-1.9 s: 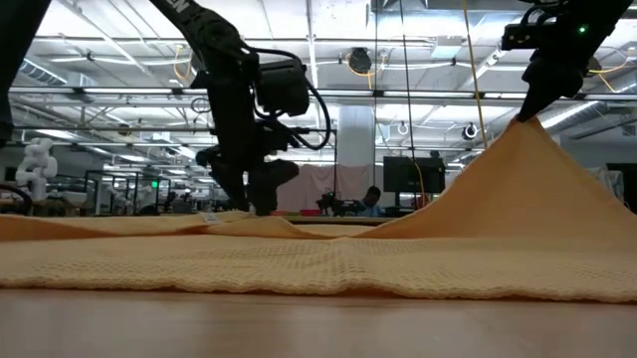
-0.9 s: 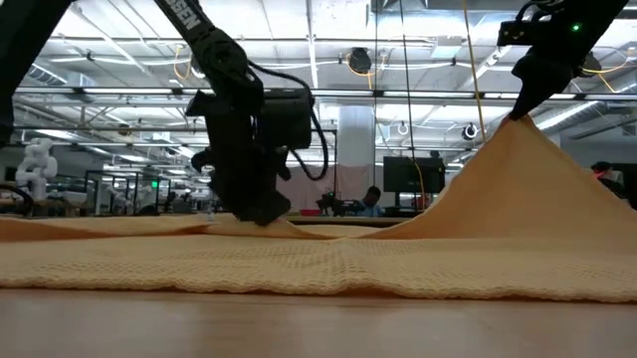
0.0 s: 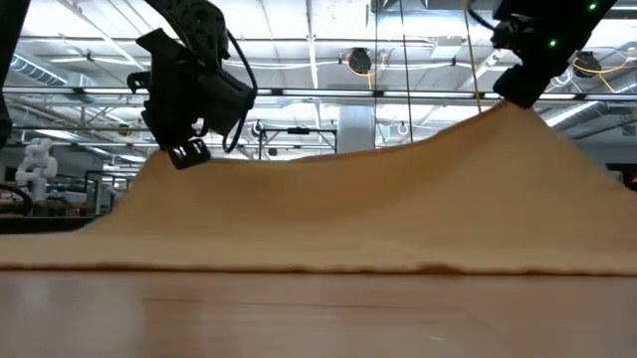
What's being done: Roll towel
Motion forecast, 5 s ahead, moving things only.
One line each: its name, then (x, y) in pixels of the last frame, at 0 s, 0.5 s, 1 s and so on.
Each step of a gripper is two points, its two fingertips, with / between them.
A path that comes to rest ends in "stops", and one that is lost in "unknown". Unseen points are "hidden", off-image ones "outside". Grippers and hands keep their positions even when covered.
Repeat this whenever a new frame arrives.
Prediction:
yellow waffle towel: (358, 217) (350, 228) (338, 237) (318, 222) (312, 223) (304, 221) (303, 225) (300, 248) (311, 259) (318, 261) (318, 262)
robot's left gripper: (161, 146)/(161, 147) (168, 152)/(168, 152) (129, 139)/(129, 139) (12, 114)/(11, 114) outside outside outside outside outside outside outside
robot's right gripper: (514, 96)/(514, 96) (510, 117)/(510, 117) (552, 146)/(552, 146) (617, 146)/(617, 146) outside outside outside outside outside outside outside

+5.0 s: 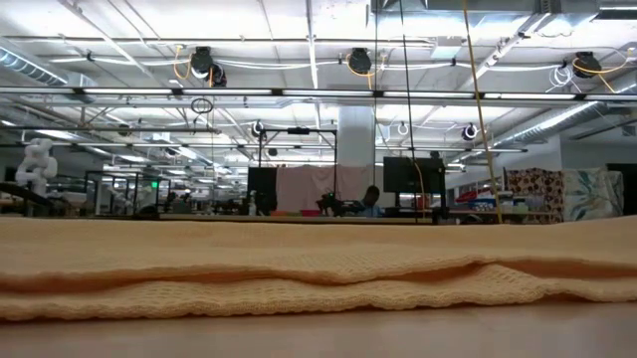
yellow waffle towel: (318, 262) (318, 262) (312, 260) (309, 260) (309, 260) (309, 260) (307, 261) (308, 273) (301, 275) (303, 278) (308, 281)

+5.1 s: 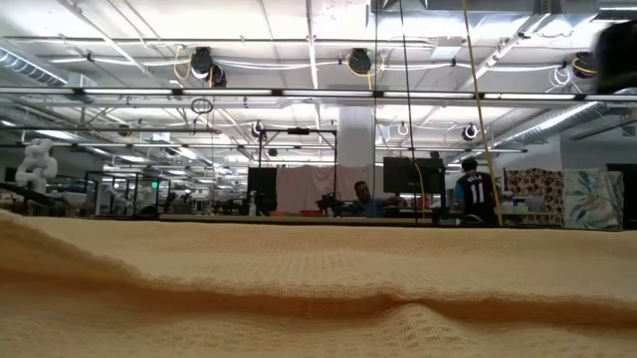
yellow waffle towel: (309, 281) (304, 279) (274, 231) (348, 237) (338, 251) (338, 251) (338, 251) (304, 250) (289, 250) (289, 253) (270, 249)
robot's right gripper: outside (544, 290)/(545, 289) (516, 249)/(516, 249) (410, 99)/(410, 99) (476, 194)/(477, 194) (480, 138)/(484, 135) (446, 235)/(446, 235) (481, 242)/(481, 242) (517, 229)/(517, 229) (473, 214)/(473, 214) (496, 236)/(496, 236)

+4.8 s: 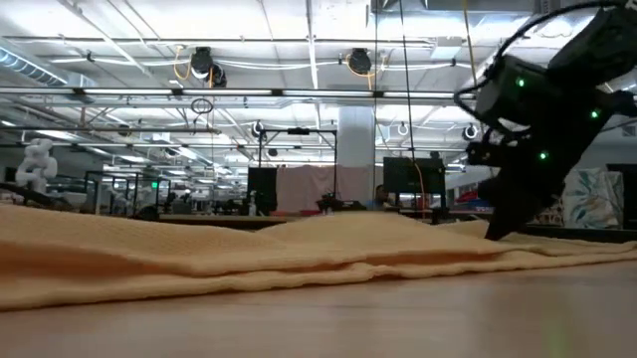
yellow waffle towel: (287, 255) (244, 241) (244, 241) (248, 243) (261, 249) (269, 250) stops
robot's right gripper: (487, 240)/(487, 240) (487, 226)/(487, 226) (392, 56)/(392, 58) outside outside outside outside outside outside outside (309, 187)/(307, 177)

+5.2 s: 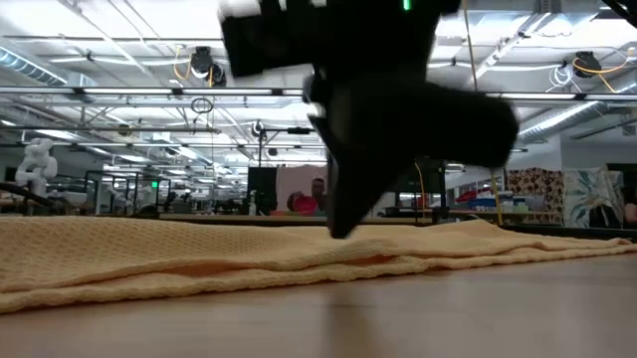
yellow waffle towel: (271, 254) (271, 255) (271, 255) (271, 255) (271, 257) (271, 258) (271, 258) (270, 258) (269, 260) (269, 260) (239, 258)
robot's left gripper: outside outside outside outside outside outside outside outside (29, 132)/(15, 131) (289, 132)/(287, 134) (329, 150)/(328, 151)
robot's right gripper: (334, 222)/(332, 217) (397, 149)/(397, 149) (409, 230)/(409, 230) (412, 242)/(412, 242) (438, 262)/(438, 262) (429, 204)/(429, 204) (520, 243)/(520, 243) (528, 253)/(528, 253) (470, 195)/(470, 195) (465, 229)/(465, 229) (428, 231)/(428, 231)

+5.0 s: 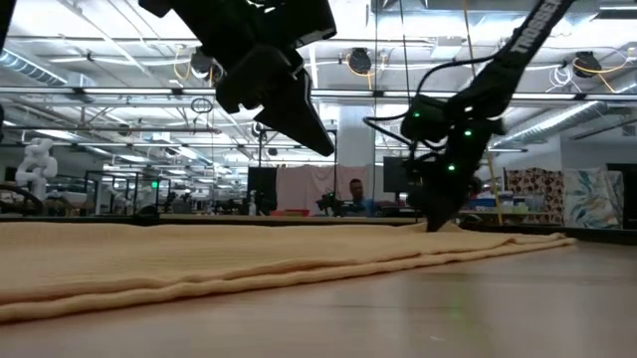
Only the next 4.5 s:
yellow waffle towel: (239, 258) (234, 258) (234, 258) (234, 258) (234, 258) (214, 258) (203, 258) stops
robot's left gripper: (329, 150)/(328, 151) (332, 147)/(332, 149) (322, 138)/(320, 139) (214, 149)/(208, 148) (214, 153)/(207, 152) (275, 151)/(272, 151) (242, 148)/(237, 147) outside outside outside
robot's right gripper: (428, 231)/(428, 231) (417, 210)/(417, 210) (423, 210)/(423, 210) (418, 219)/(418, 219) (425, 213)/(425, 213) (452, 241)/(452, 241) (423, 224)/(423, 224) (398, 149)/(398, 149) (389, 127)/(389, 127) (369, 130)/(369, 131)

